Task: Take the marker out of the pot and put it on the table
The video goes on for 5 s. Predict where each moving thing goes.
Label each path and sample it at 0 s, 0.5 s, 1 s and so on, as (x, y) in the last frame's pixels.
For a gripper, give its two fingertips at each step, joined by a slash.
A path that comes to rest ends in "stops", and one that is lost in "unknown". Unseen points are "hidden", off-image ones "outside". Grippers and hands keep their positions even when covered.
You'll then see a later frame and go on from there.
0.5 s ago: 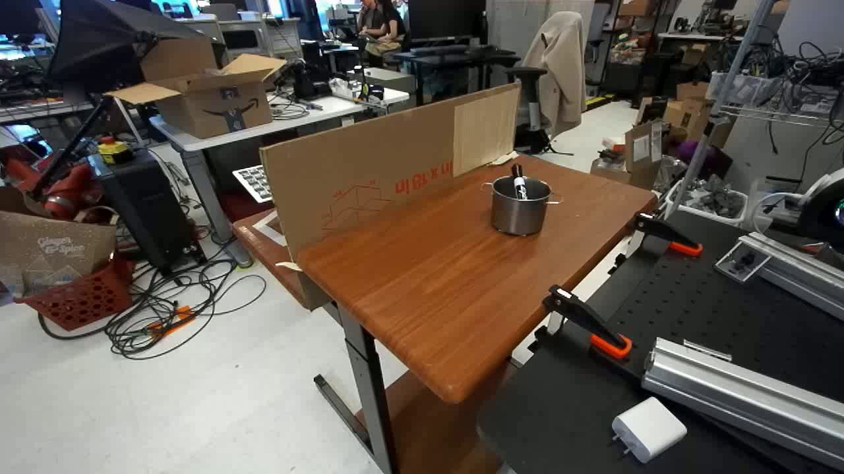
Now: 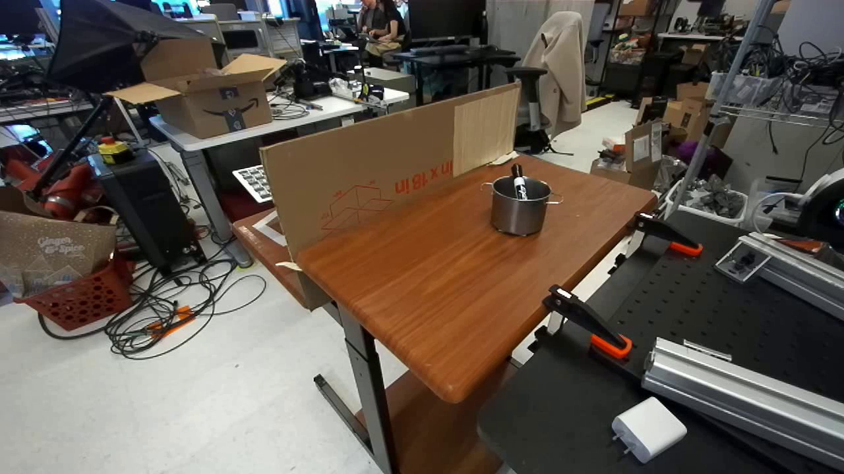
black and white marker: (521, 196) (521, 196) (521, 196) (521, 196) (521, 196) (521, 196) (519, 193) (510, 178) (501, 133) (477, 136) (467, 189)
black robot gripper: outside outside (535, 118)/(591, 121) (520, 135)/(575, 138) (500, 156)/(553, 155) (492, 168)/(540, 166) (500, 174)/(524, 174) (501, 158)/(511, 158) (492, 109)/(504, 110) (463, 109)/(476, 110) (449, 165)/(462, 163)

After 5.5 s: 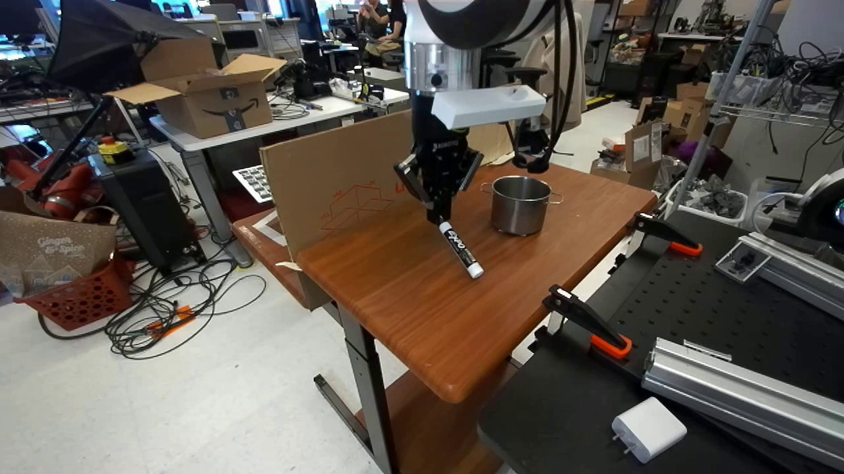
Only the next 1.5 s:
black robot gripper: (434, 224)/(446, 220) (429, 236)/(442, 231) (417, 237)/(443, 226) (400, 229)/(446, 211)

